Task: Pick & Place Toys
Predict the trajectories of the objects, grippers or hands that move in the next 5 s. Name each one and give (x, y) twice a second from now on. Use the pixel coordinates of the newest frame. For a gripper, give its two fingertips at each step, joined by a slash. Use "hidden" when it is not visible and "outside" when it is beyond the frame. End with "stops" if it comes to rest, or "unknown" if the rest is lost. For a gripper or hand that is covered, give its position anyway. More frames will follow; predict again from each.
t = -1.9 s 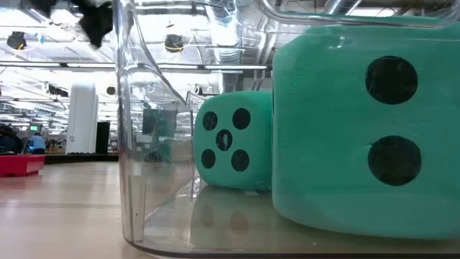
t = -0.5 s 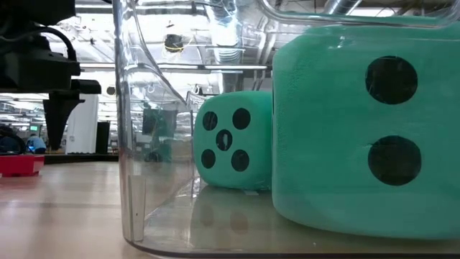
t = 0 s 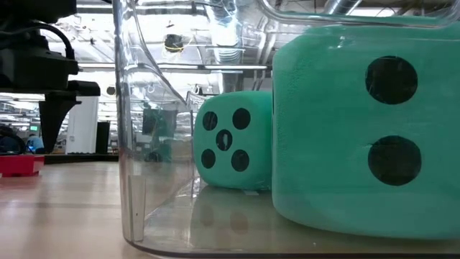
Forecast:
red toy block: (17, 165) (19, 165) (20, 165) (21, 165) (21, 165) (22, 165) (30, 165) (35, 165) (71, 149) (126, 109) (178, 69)
robot's left gripper: (46, 152)/outside (45, 154)/outside (41, 155)/outside (39, 155)/outside (48, 153)/outside (51, 156)/outside (51, 159)/(10, 165) (42, 161)/(14, 164) (83, 153)/(62, 158) (143, 93)/(133, 93) (168, 71)/(162, 71)

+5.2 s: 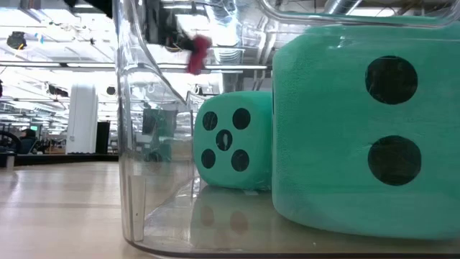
robot's left gripper: (200, 51)/(197, 51) (232, 86)/(234, 87) (237, 104)/(238, 103) (234, 131)/(236, 130) (235, 131)/(236, 131) (234, 131)/(236, 131) (234, 114)/(236, 112) (193, 53)/(193, 53) (176, 43)/(176, 43) (138, 74)/(138, 74) (116, 65)/(116, 65)

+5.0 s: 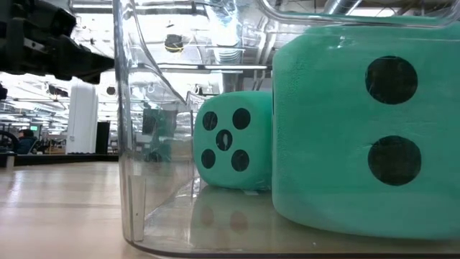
robot's left gripper: (116, 65)/(116, 65) (119, 68)/(119, 68) (122, 80)/(122, 80) (122, 88)/(121, 87) (123, 85)/(122, 85) (123, 84)/(122, 84) (124, 82)/(123, 82) (125, 79)/(124, 78) stops
robot's right gripper: outside outside outside outside/(345, 3) outside outside outside outside outside outside outside

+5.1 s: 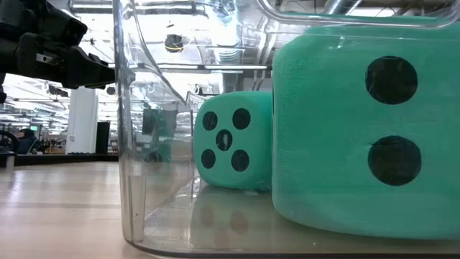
robot's right gripper: outside (443, 58)/outside (300, 67)/(310, 67) (266, 105)/(274, 107) (257, 136)/(265, 138) (253, 133)/(263, 135) (266, 113)/(276, 116) (319, 83)/(332, 86) (384, 109)/(386, 109) (390, 126)/(382, 121) (371, 128)/(359, 122)

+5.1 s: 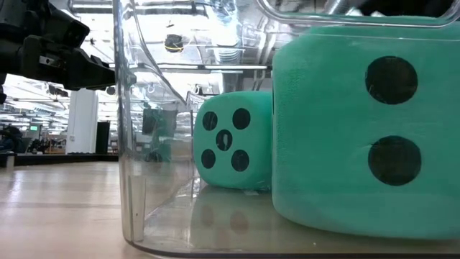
robot's right gripper: (372, 137)/(360, 131) (370, 160)/(357, 153) (368, 174)/(357, 167) (362, 172)/(356, 167) (375, 174)/(368, 171) (381, 140)/(377, 139) (345, 95)/(346, 97) (300, 88)/(303, 90) (264, 109)/(267, 111) (241, 131)/(244, 132) (243, 136)/(245, 138)

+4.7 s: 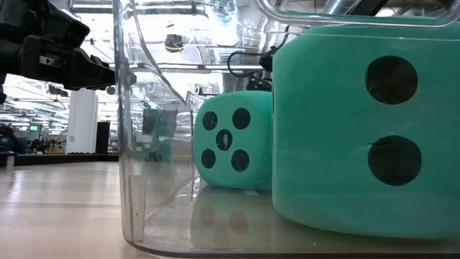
robot's right gripper: (241, 135)/(244, 136) (242, 136)/(245, 137) (233, 124)/(238, 126) (236, 127)/(243, 131) (253, 110)/(261, 116) (309, 114)/(317, 119) (366, 117)/(376, 127) outside outside outside outside

